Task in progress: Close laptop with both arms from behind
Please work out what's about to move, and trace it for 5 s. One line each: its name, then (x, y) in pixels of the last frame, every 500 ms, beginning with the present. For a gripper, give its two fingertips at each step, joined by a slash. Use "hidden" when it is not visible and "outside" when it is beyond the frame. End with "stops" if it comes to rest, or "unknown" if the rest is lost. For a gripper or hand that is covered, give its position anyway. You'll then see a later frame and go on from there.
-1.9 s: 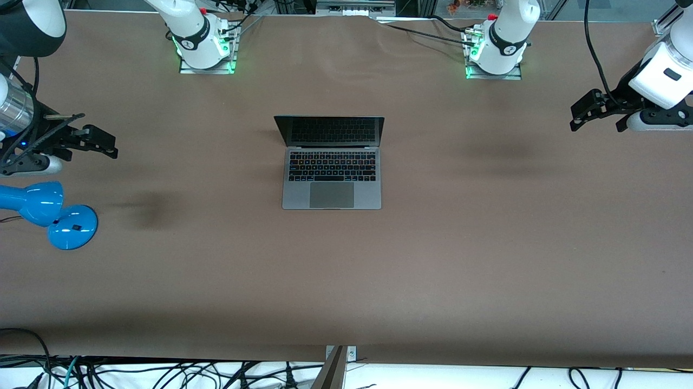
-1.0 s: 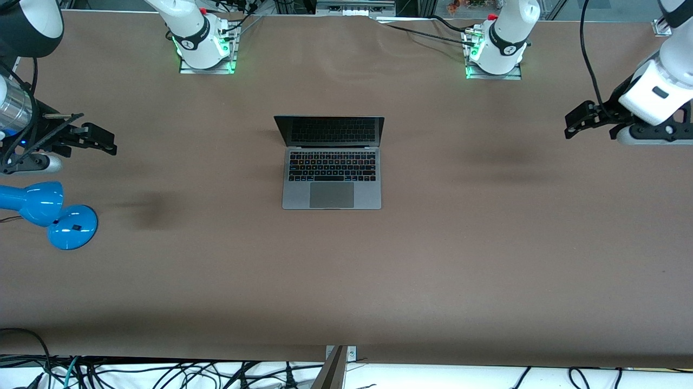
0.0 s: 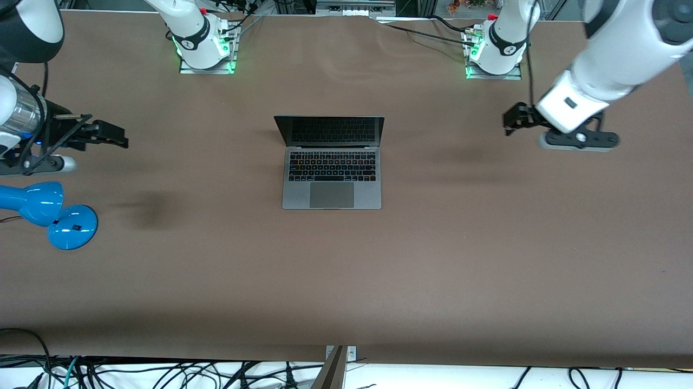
robot's left gripper: (508, 132)/(548, 134) (463, 119)/(501, 120) (419, 108)/(456, 106) (394, 94)/(423, 92) (392, 90)/(394, 90) (386, 88)/(386, 88) (374, 96)/(374, 96) (369, 105)/(370, 105) (369, 113)/(369, 113) (367, 124)/(367, 124) (367, 126)/(367, 126)
robot's right gripper: (87, 147)/(126, 144) (149, 132)/(176, 126) (200, 130)/(227, 121) (238, 121)/(268, 114) (268, 108)/(293, 105) (282, 100)/(288, 99) (286, 101)/(290, 100) (288, 104)/(291, 104) (286, 108)/(289, 108) (285, 115)/(288, 115) (287, 121)/(290, 121)

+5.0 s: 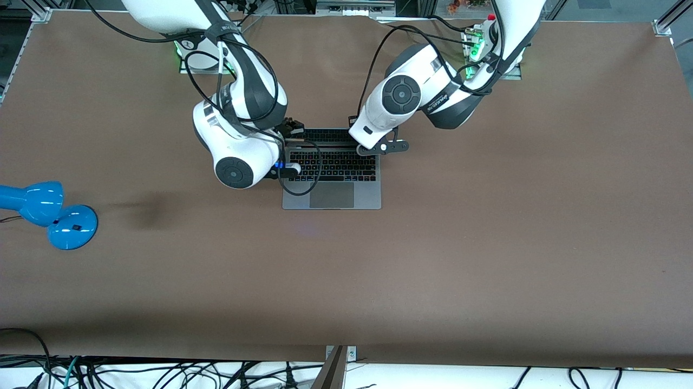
robot's left gripper: (367, 126)/(367, 126) (367, 135)/(367, 135) (366, 144)/(366, 144) (367, 152)/(368, 152) (370, 162)/(370, 162) (368, 168)/(368, 168) (369, 172)/(369, 172) (368, 175)/(369, 175) stops
robot's right gripper: (287, 121)/(290, 121) (285, 132)/(289, 132) (285, 142)/(289, 142) (287, 149)/(290, 149) (289, 161)/(291, 161) (287, 169)/(288, 169) (286, 179)/(286, 179) (283, 187)/(283, 187) (284, 195)/(284, 195) (285, 200)/(285, 200) (285, 202)/(286, 202)

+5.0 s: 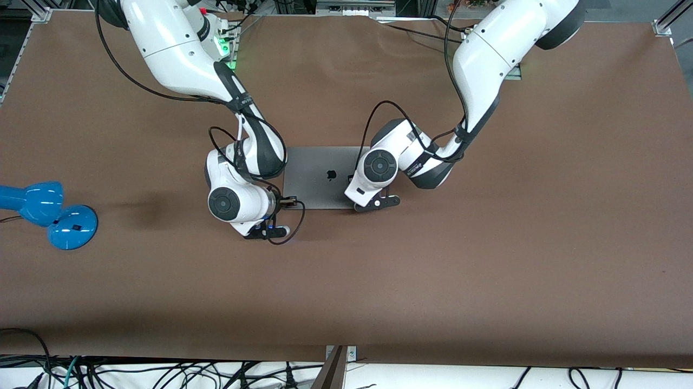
robot's left gripper: (367, 180)/(367, 180) (367, 180)/(367, 180) (365, 185)/(376, 183) (372, 171)/(403, 167) (401, 151)/(436, 148) (458, 143)/(496, 139) (506, 139)/(547, 136) (540, 136)/(583, 133) (563, 128)/(607, 129) stops
robot's right gripper: (285, 202)/(286, 202) (286, 206)/(287, 206) (257, 217)/(275, 216) (179, 217)/(214, 217) (91, 196)/(130, 199) (50, 178)/(92, 183) (53, 162)/(96, 166) (70, 161)/(112, 163) (67, 152)/(110, 154) (68, 144)/(110, 149) (72, 143)/(113, 148)

